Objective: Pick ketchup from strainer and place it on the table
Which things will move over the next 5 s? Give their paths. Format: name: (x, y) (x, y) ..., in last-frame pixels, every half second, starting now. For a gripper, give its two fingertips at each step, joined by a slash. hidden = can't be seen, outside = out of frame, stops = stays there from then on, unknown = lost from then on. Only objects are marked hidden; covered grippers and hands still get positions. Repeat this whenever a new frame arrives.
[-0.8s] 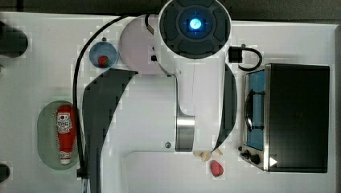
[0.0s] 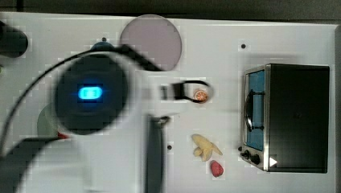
red ketchup bottle: (66, 133) (66, 133) (66, 133) (66, 133) hidden hidden (65, 133) (43, 129) (61, 123) hidden hidden
gripper: (153, 114)/(122, 92) (65, 123)/(32, 118) (44, 127)/(13, 128) (63, 123)/(37, 123) (76, 124)/(53, 124) (76, 123)/(60, 122) (70, 131)/(54, 128) (44, 122)/(23, 118) (67, 109)/(46, 106) (150, 79)/(131, 72) (212, 89)/(196, 79)

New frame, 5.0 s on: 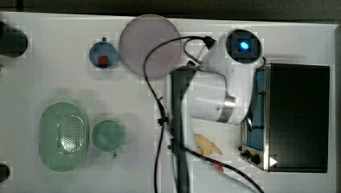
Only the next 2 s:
gripper: (209, 88)/(194, 79) (198, 107)/(184, 98) (180, 114)/(161, 105) (194, 102)/(172, 90) (214, 82)/(187, 60)

